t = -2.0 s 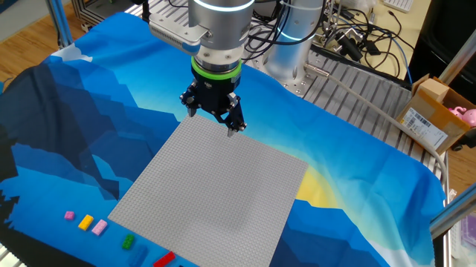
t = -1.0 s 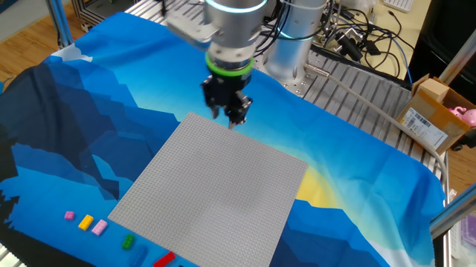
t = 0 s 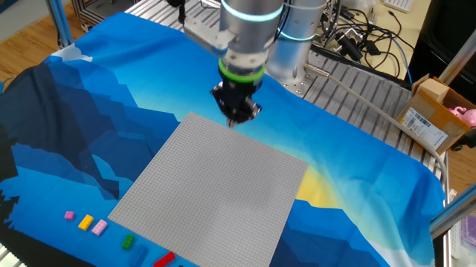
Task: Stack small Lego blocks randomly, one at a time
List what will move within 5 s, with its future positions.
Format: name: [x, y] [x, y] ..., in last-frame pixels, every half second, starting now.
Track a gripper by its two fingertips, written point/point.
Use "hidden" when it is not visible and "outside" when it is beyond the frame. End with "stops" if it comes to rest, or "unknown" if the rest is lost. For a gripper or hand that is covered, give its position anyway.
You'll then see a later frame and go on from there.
gripper: [232, 127]/[232, 127] [218, 150]/[218, 150] [197, 166]/[197, 166] [198, 163]/[198, 163] [198, 164]/[198, 164] [196, 166]/[196, 166] [196, 166]/[196, 166] [190, 188]/[176, 178] [174, 206]/[158, 196] [154, 223]/[138, 214] [147, 232]/[131, 224]

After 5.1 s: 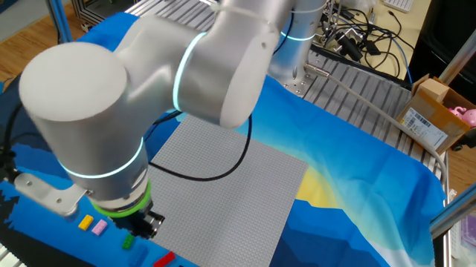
blue Lego brick: [138, 256] [138, 256] [138, 256] [138, 256] [138, 256] [138, 256] [138, 257] [137, 257] [138, 256] [139, 254] [149, 244]
gripper: [144, 235]/[133, 229] [145, 231]/[137, 227] [145, 232]/[137, 227] [149, 241]/[134, 233] [150, 247]/[134, 239] [145, 260]/[129, 251] [145, 258]/[130, 251] [141, 259]/[133, 255] [140, 259]/[134, 257] [143, 253]/[138, 251] [168, 231]/[163, 229]

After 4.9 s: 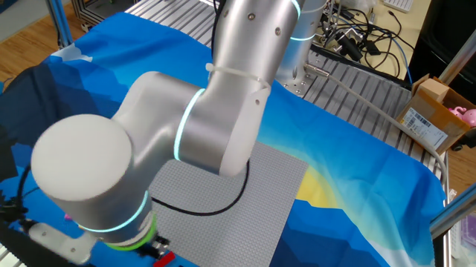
blue Lego brick: [141, 251] [169, 229] [176, 224] [177, 219] [176, 222] stops
gripper: [152, 248]/[147, 245] [169, 228]/[164, 226] [180, 224]/[175, 221] [178, 223]/[174, 220] [178, 224]/[173, 222] [177, 226]/[173, 223] [178, 226]/[173, 223] [178, 227]/[173, 224] [178, 227]/[174, 224] [182, 229]/[171, 222] [182, 227]/[171, 221]

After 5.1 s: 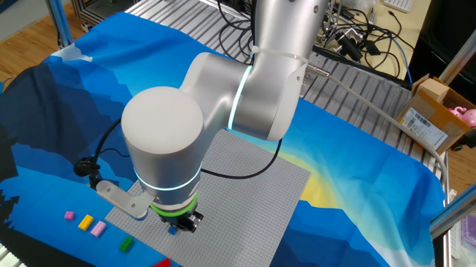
gripper: [182, 227]/[171, 221] [182, 227]/[171, 221] [182, 227]/[171, 221] [180, 223]/[176, 220] [184, 220]/[177, 216] [184, 219]/[177, 215] [184, 220]/[177, 215] [184, 220]/[177, 215] [179, 217]/[179, 217] [181, 210]/[181, 210] [180, 216]/[180, 216]

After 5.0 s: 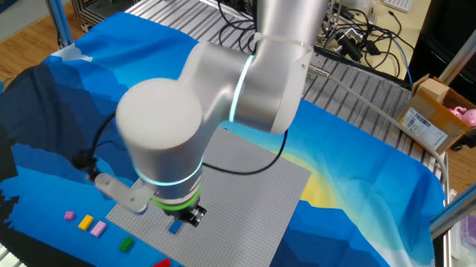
green Lego brick: [126, 244] [126, 244] [126, 244] [126, 244] [126, 244] [126, 244] [126, 244] [126, 244] [126, 245] [131, 241] [147, 231]
gripper: [180, 216]/[180, 216] [180, 218]/[180, 218] [177, 218]/[177, 218] [167, 234]/[154, 226] [152, 242]/[138, 233] [144, 240]/[130, 231] [133, 245]/[121, 239] [133, 242]/[125, 238] [129, 244]/[125, 242] [136, 238]/[132, 236] [160, 223]/[156, 221]

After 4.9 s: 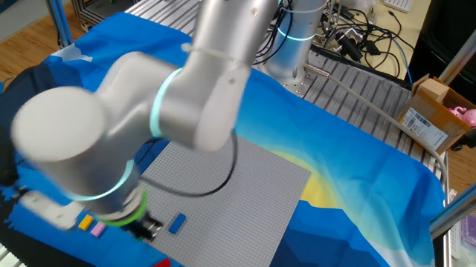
green Lego brick: [142, 234] [169, 222] [178, 217] [178, 219] stops
gripper: [154, 228]/[149, 226] [173, 220]/[168, 218] [181, 216]/[177, 213] [181, 220]/[177, 217] stops

